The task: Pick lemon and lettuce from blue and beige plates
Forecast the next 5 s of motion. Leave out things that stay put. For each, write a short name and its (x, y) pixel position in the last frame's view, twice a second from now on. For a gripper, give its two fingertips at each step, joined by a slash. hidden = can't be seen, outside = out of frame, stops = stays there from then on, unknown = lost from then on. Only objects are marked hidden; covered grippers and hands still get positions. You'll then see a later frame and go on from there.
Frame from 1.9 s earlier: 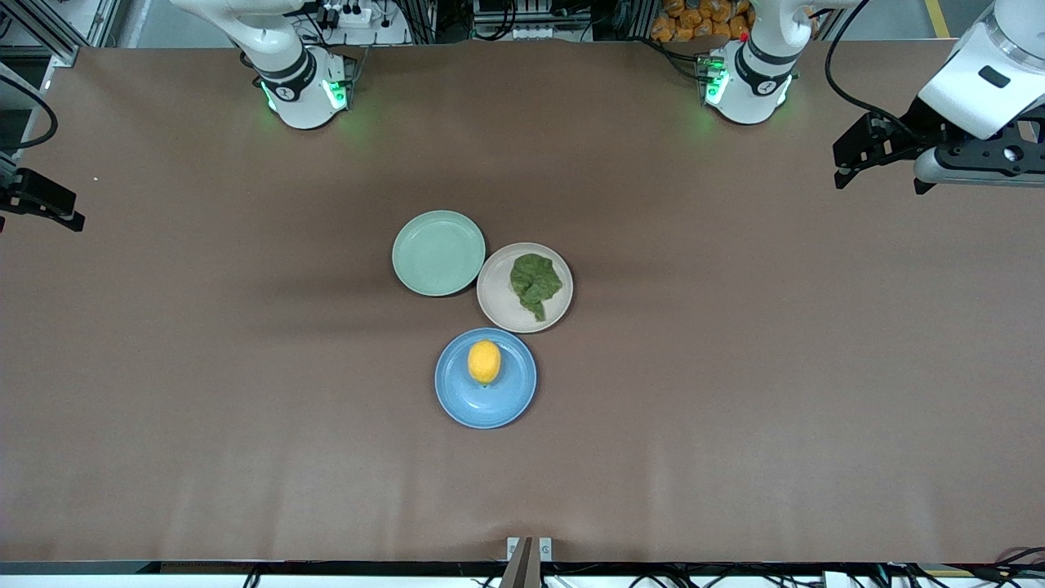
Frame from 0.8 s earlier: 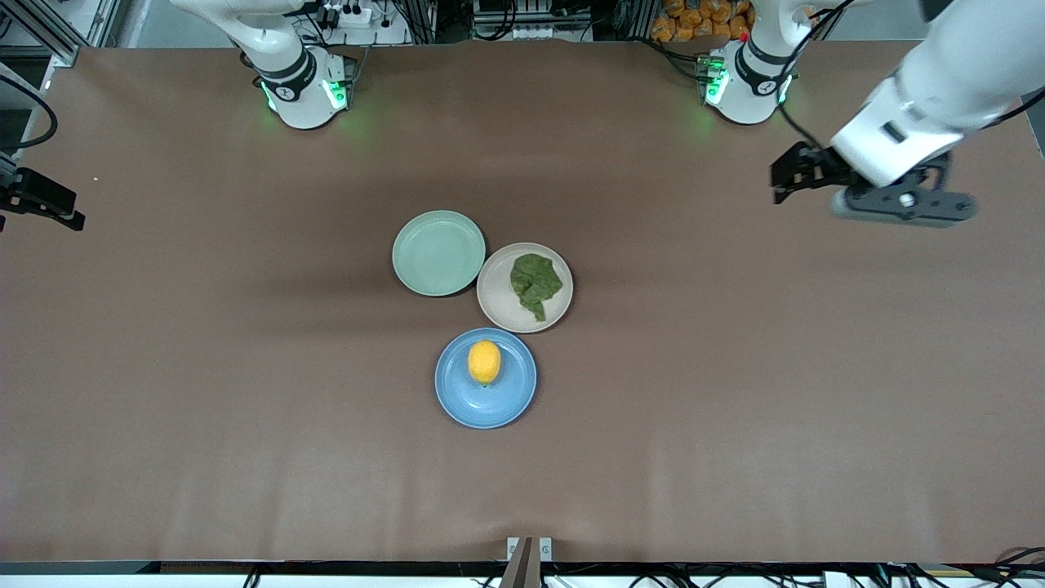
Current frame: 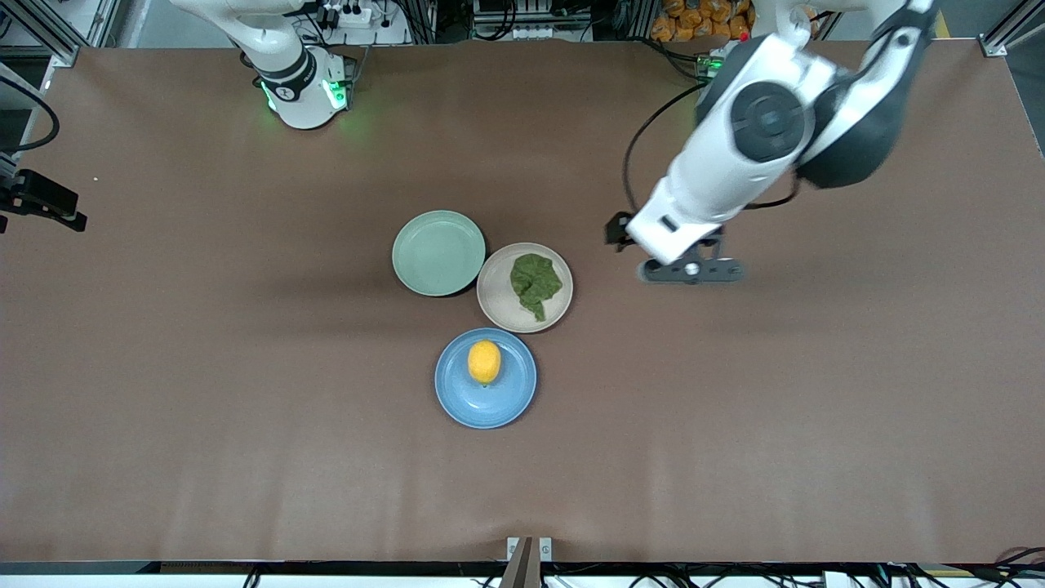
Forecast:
green lettuce leaf: (536, 283) (536, 283) (536, 283) (536, 283) (536, 283) (536, 283) (540, 289) (545, 296) (581, 311) (664, 342) (725, 351)
robot's left gripper: (619, 248)/(674, 248) (554, 275)/(603, 269) (530, 287)/(575, 279) (515, 289)/(558, 282) (512, 290)/(553, 284) (508, 286)/(548, 280) (520, 286)/(534, 284) (527, 293)/(529, 292) (567, 311)/(569, 311) (642, 338)/(644, 338) (715, 358)/(717, 357)
robot's right gripper: (9, 226)/(82, 225) (14, 227)/(86, 226) (47, 231)/(114, 238) (108, 262)/(170, 272) (208, 298)/(263, 310) (320, 325)/(367, 343) (412, 344)/(453, 363) (431, 349)/(471, 365) (456, 348)/(495, 363) (460, 352)/(498, 366) (468, 355)/(495, 365)

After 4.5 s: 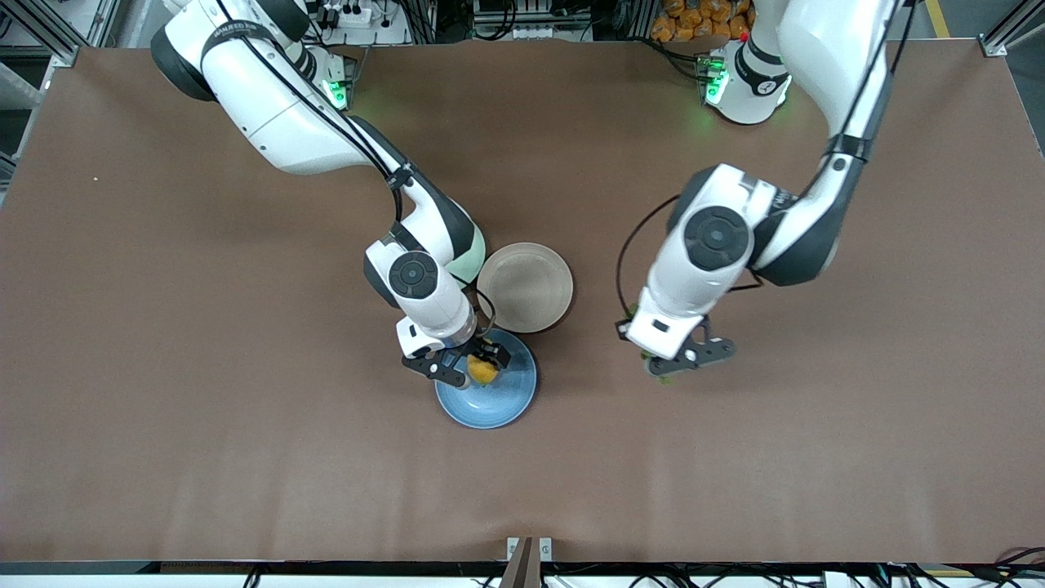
yellow lemon: (483, 361) (476, 363) (468, 370) (426, 366) (347, 347) (276, 328) (234, 329) (219, 331) (237, 336) (248, 340) (253, 340)
green lettuce leaf: (666, 343) (725, 352) (760, 359) (765, 373) (753, 379) stops
robot's left gripper: (643, 339)/(646, 339) (716, 358)/(718, 358) (751, 364)/(753, 363) (757, 377)/(760, 377) (741, 383)/(775, 384) (738, 365)/(787, 364) (751, 323)/(799, 316) (752, 294)/(802, 287) (763, 294)/(817, 287) (789, 259)/(850, 254) (808, 224)/(875, 221)
robot's right gripper: (460, 352)/(498, 366) (468, 355)/(495, 365) (463, 361)/(489, 372) (421, 358)/(449, 371) (333, 337)/(365, 344) (257, 320)/(292, 321) (197, 320)/(232, 318) (207, 328)/(238, 325) (227, 337)/(257, 335) (225, 341)/(261, 339) (198, 336)/(245, 333)

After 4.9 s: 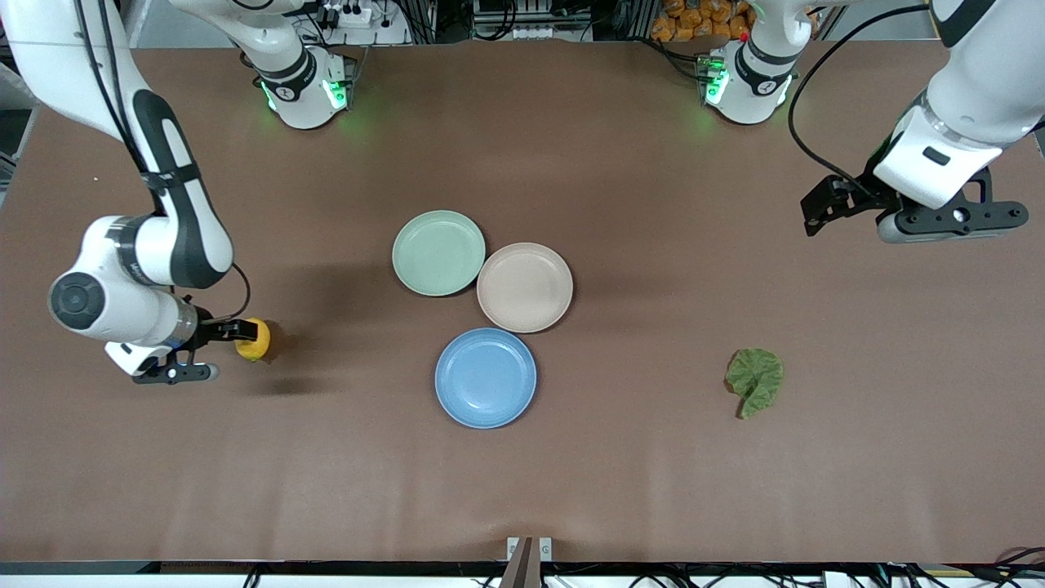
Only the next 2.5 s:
robot's left gripper: (810, 231)/(875, 227) (824, 196)/(894, 196) (850, 184)/(923, 184) stops
robot's right gripper: (206, 339)/(251, 336) (173, 330)/(223, 331) (129, 306)/(187, 307) (82, 265)/(145, 266) (43, 236)/(112, 238) (36, 229)/(106, 232)

